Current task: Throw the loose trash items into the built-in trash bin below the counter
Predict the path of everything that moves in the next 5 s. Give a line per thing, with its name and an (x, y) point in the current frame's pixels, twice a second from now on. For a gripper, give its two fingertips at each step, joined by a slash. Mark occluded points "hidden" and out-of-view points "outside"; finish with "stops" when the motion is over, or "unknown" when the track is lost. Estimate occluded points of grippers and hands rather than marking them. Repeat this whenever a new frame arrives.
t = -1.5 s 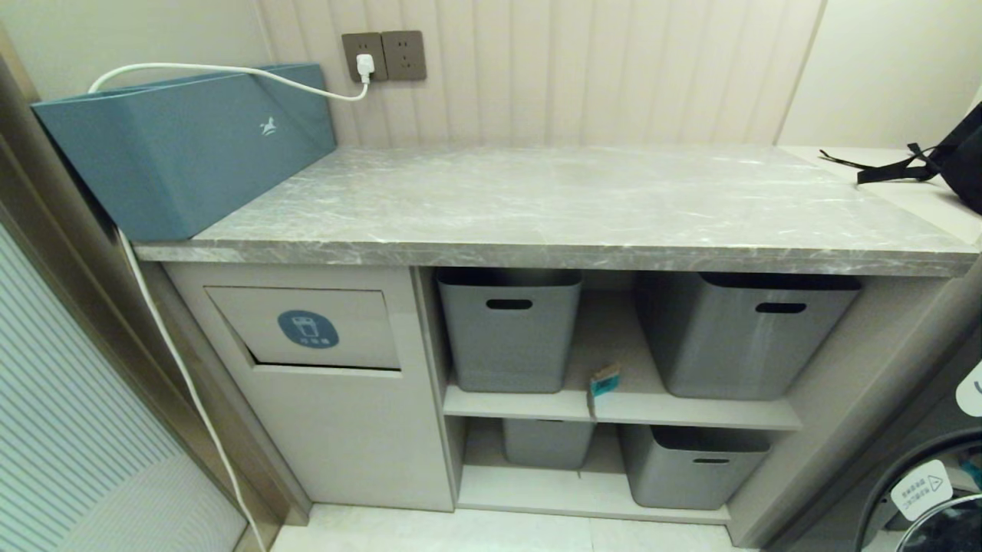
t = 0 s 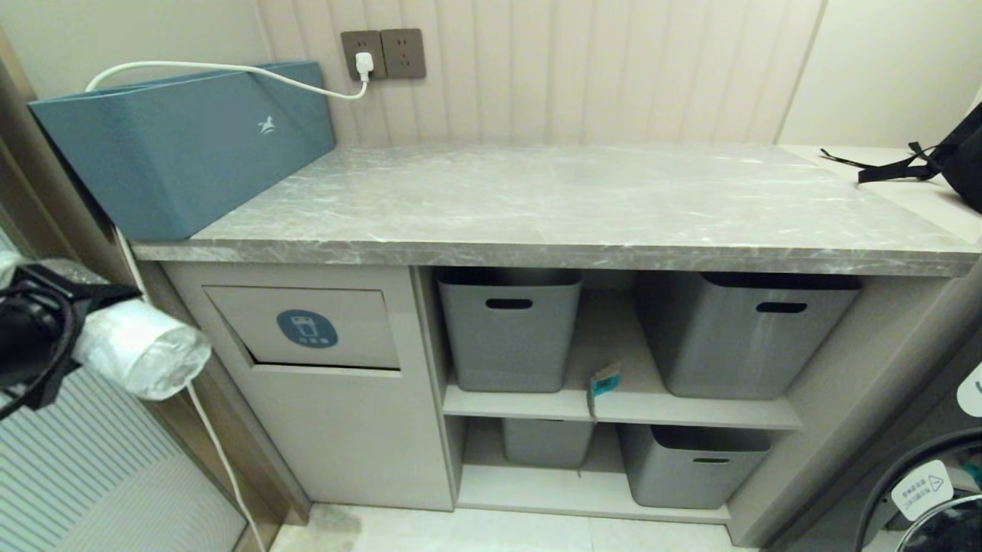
clear plastic bottle with white label: (104, 331) (182, 347) (217, 379) (237, 379) (267, 355) (301, 336) (316, 338) (320, 341) (324, 341) stops
robot's left gripper: (135, 342)/(155, 302) (212, 363)/(223, 326) (245, 400)/(253, 367) (256, 389)/(263, 360) (291, 364)/(293, 336) (321, 341)/(323, 315) (330, 344)/(333, 320) (334, 351)/(337, 327) (336, 344)/(338, 320) stops

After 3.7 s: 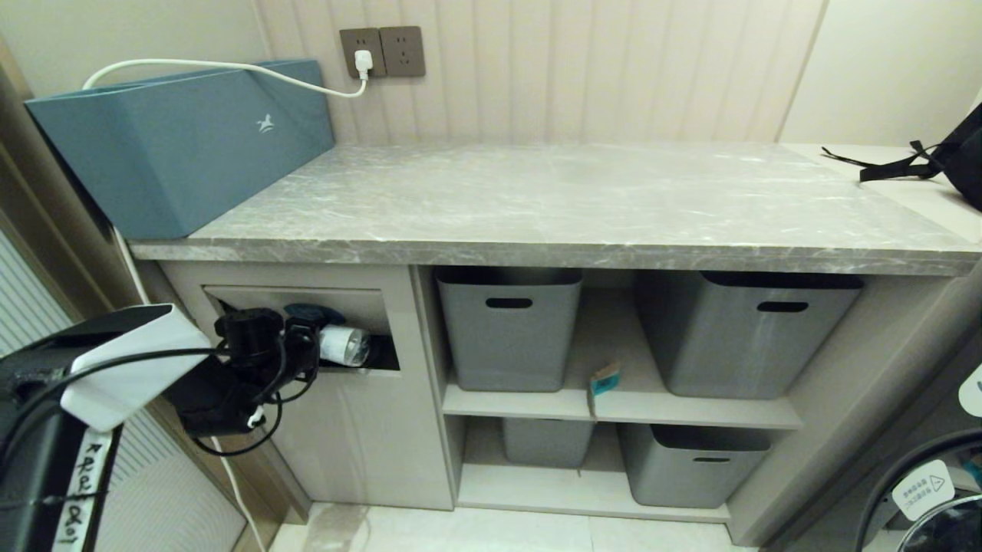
robot's left gripper: (335, 347)/(338, 323) (337, 344)/(340, 320) (339, 343)/(341, 320) (336, 339)/(338, 316) (339, 346)/(342, 313) (338, 350)/(342, 309) (327, 363)/(332, 317) (301, 366)/(305, 339) (271, 368)/(271, 367) (226, 434)/(227, 432) (217, 485)/(219, 486)

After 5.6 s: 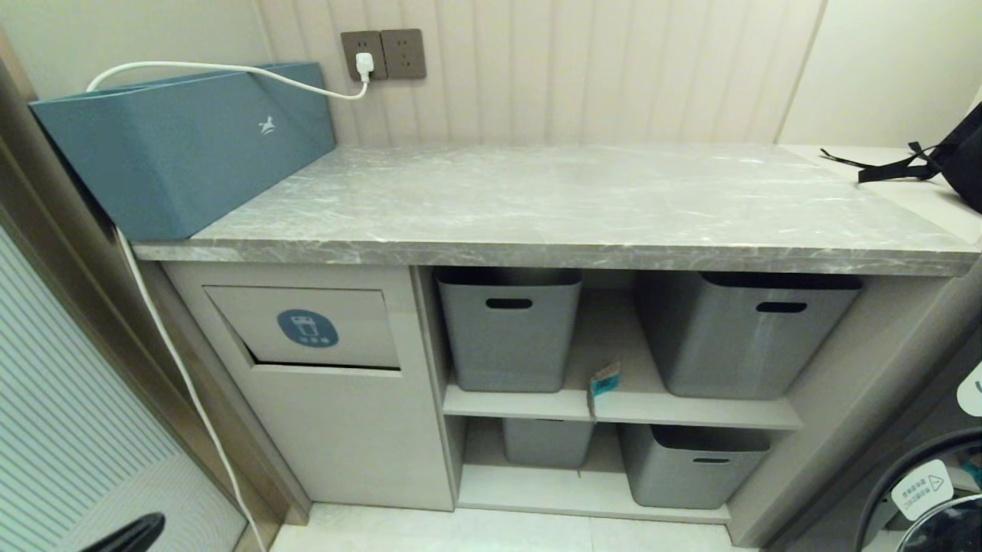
trash bin flap with blue icon: (304, 327) (304, 327) (304, 327) (304, 327) (304, 327) (304, 327) (297, 328) (252, 341) (201, 357) (90, 409) (20, 457)
teal and brown wrapper: (603, 383) (603, 383) (603, 383) (603, 383) (603, 383) (603, 383) (598, 382) (566, 379) (531, 376) (466, 379) (411, 388)
robot's left gripper: (176, 526)/(178, 528) outside outside outside stops

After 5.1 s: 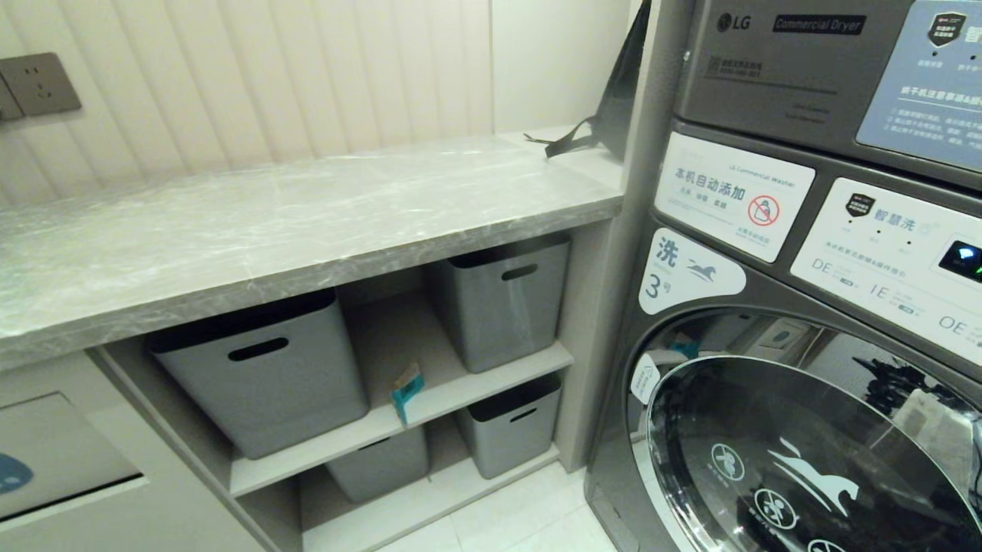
robot's left gripper: outside outside outside outside outside (310, 468)/(312, 469) (422, 396)/(423, 397) (417, 404)/(418, 405) (389, 414)/(402, 421) (362, 420)/(405, 436) (365, 423)/(419, 437)

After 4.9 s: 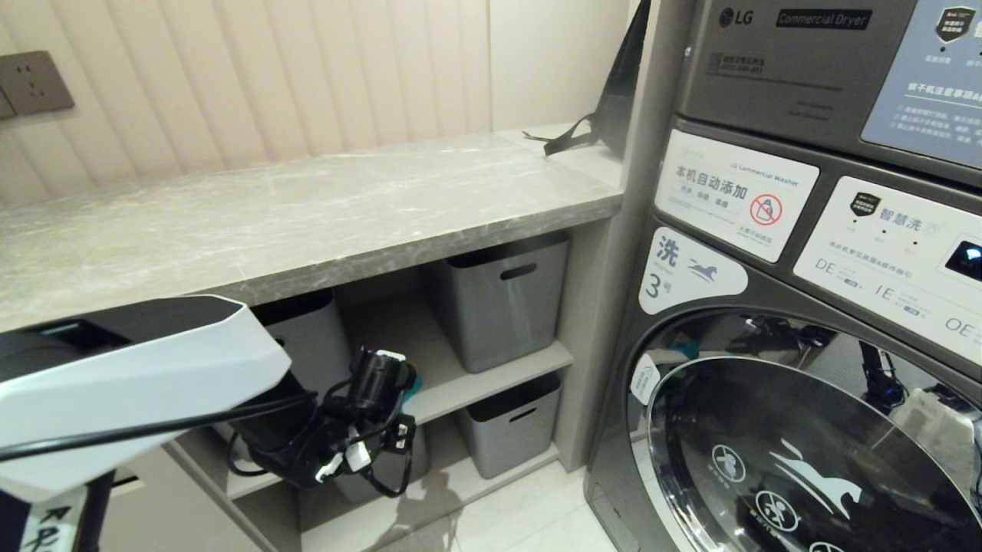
robot's left gripper: (362, 420)/(414, 434) (378, 425)/(435, 433) (379, 418)/(437, 419) (362, 422)/(419, 418) (366, 419)/(422, 416) (366, 419)/(422, 416) (367, 410)/(422, 406) (375, 408)/(413, 404) (391, 406)/(393, 405) (390, 410)/(391, 409) (384, 413)/(385, 413)

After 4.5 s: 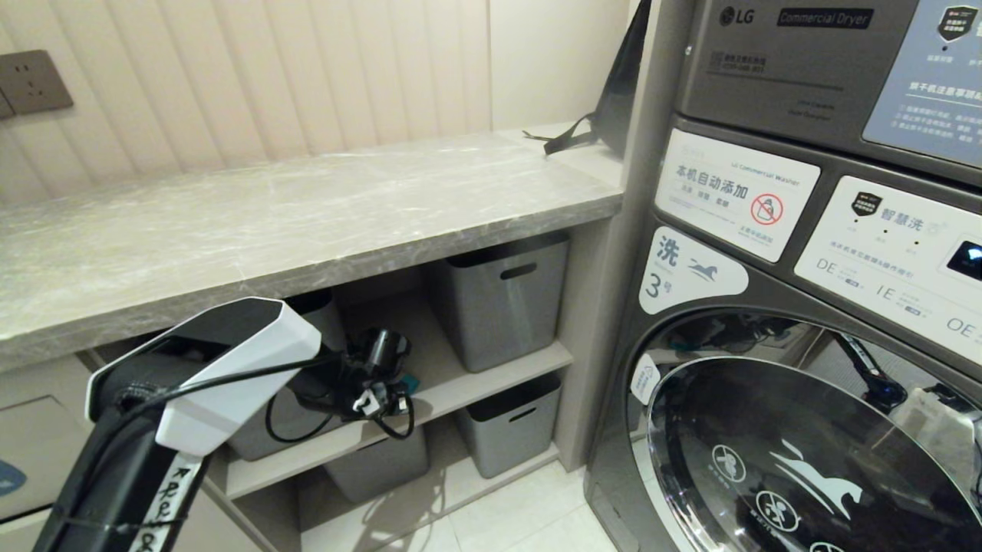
robot's left gripper: (390, 410)/(391, 410) (384, 413)/(386, 413) (389, 413)/(390, 413) (383, 405)/(384, 404) (380, 407)/(382, 406) (382, 401)/(383, 401) (382, 400)/(383, 400) (380, 403)/(382, 402) (338, 426)/(340, 426) (183, 534)/(186, 535) outside

